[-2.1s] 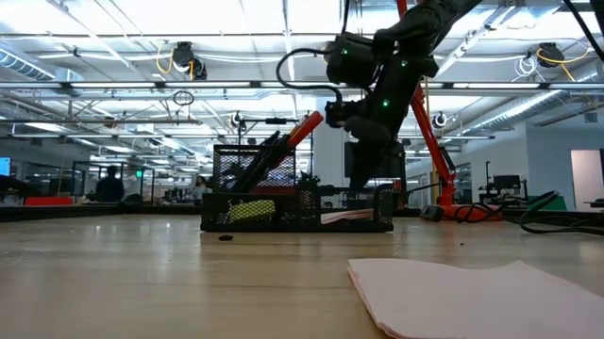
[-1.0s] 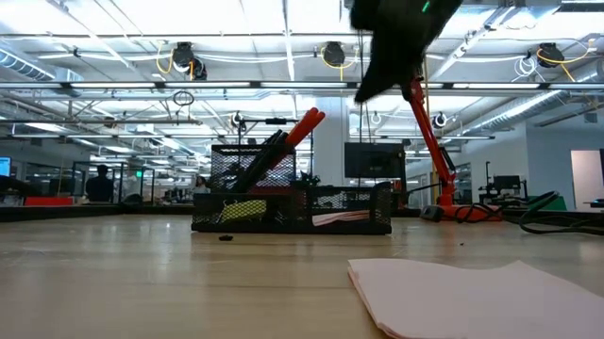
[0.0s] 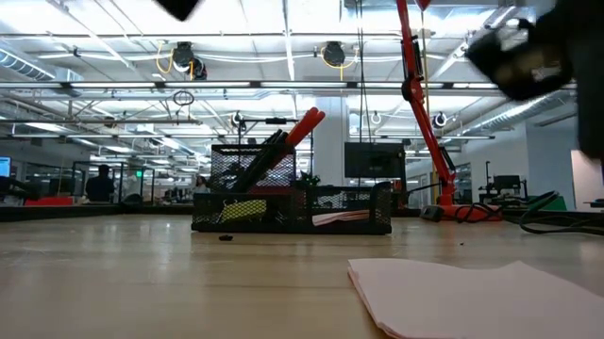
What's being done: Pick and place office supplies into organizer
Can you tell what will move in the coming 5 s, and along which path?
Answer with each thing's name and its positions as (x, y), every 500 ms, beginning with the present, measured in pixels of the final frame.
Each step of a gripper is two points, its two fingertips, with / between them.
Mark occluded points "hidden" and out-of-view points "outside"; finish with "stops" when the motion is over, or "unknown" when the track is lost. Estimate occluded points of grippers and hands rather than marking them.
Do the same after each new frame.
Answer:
pink sticky note pad: (478, 298) (478, 298) (316, 267) (311, 262) (305, 257) (300, 252) (301, 251) (299, 251) (301, 245) (307, 235) (295, 156)
robot's left gripper: outside outside (278, 56)/(259, 19) (184, 119)/(128, 97) (199, 292)/(117, 329) (257, 265)/(234, 291) (254, 233)/(221, 261) (255, 233)/(216, 274) (266, 254)/(237, 295) (268, 264)/(248, 291) (256, 194)/(256, 195)
robot's right gripper: (574, 142)/(574, 142) outside (391, 272)/(391, 272) (308, 185)/(308, 185) (294, 203)/(294, 203) (349, 253)/(349, 253) (327, 217)/(327, 217) (325, 238)/(325, 238) (334, 245)/(334, 245) (338, 238)/(338, 238) (342, 166)/(342, 166)

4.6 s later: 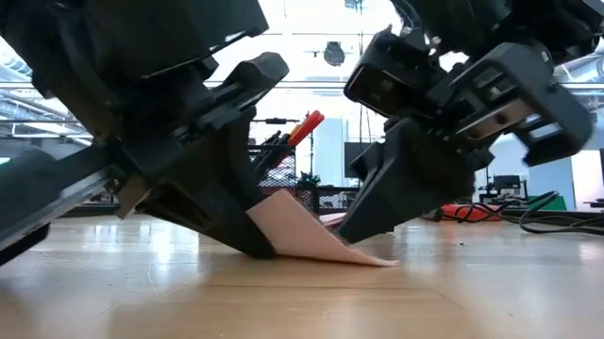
pink sticky note pad: (308, 234) (292, 137) (285, 73) (294, 62) (310, 59) (326, 56) (330, 54) (325, 60) (328, 73) (327, 71) (345, 71)
black mesh desk organizer: (292, 196) (292, 196) (292, 196) (290, 196) (285, 197) (281, 197) stops
robot's left gripper: (259, 279)/(250, 291) (259, 148)/(259, 149) (263, 72)/(263, 72) (267, 64)/(267, 64) (272, 58)/(272, 58) (307, 72)/(307, 72) (319, 48)/(319, 48) (305, 56)/(305, 56) (314, 71)/(314, 71) (312, 69)/(312, 69) (270, 57)/(271, 62)
robot's right gripper: (335, 237)/(335, 237) (351, 134)/(351, 134) (354, 152)/(354, 152) (349, 174)/(349, 174) (357, 207)/(357, 207) (353, 185)/(353, 185) (369, 128)/(369, 128) (382, 49)/(376, 50) (348, 56)/(347, 43) (326, 70)/(327, 68) (343, 68)/(343, 68)

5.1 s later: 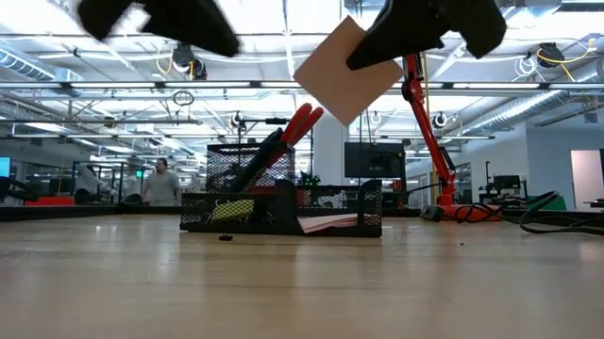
pink sticky note pad: (348, 71) (355, 135) (334, 169) (333, 188) (327, 200) hidden (334, 218) stops
robot's left gripper: (250, 46)/(250, 53) (164, 18)/(160, 24) outside outside outside outside outside outside (102, 43)/(101, 42) (117, 82)/(117, 82) (125, 117)/(125, 117)
robot's right gripper: (347, 64)/(347, 64) (348, 125)/(348, 125) (330, 156)/(330, 156) (337, 189)/(337, 189) (328, 192)/(328, 192) (326, 229)/(326, 227) (323, 224)/(329, 208) (314, 155)/(321, 147) (300, 120)/(300, 119) (303, 191)/(303, 191) (335, 230)/(335, 230)

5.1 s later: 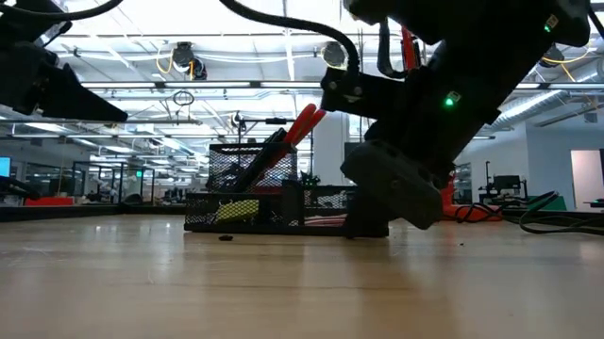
robot's left gripper: (128, 117)/(128, 117) (133, 126)/(133, 126) (116, 96)/(116, 95) outside outside (227, 17)/(227, 16) (177, 36)/(177, 36) (143, 29)/(143, 29) (144, 56)/(144, 56) (134, 74)/(134, 74) (137, 87)/(136, 87)
robot's right gripper: (345, 233)/(345, 233) (361, 228)/(361, 228) (328, 151)/(328, 151) outside (394, 56)/(394, 56) (416, 76)/(416, 76) (434, 84)/(434, 84) (448, 87)/(448, 87) (455, 113)/(455, 113) (457, 122)/(457, 122) (458, 119)/(458, 119)

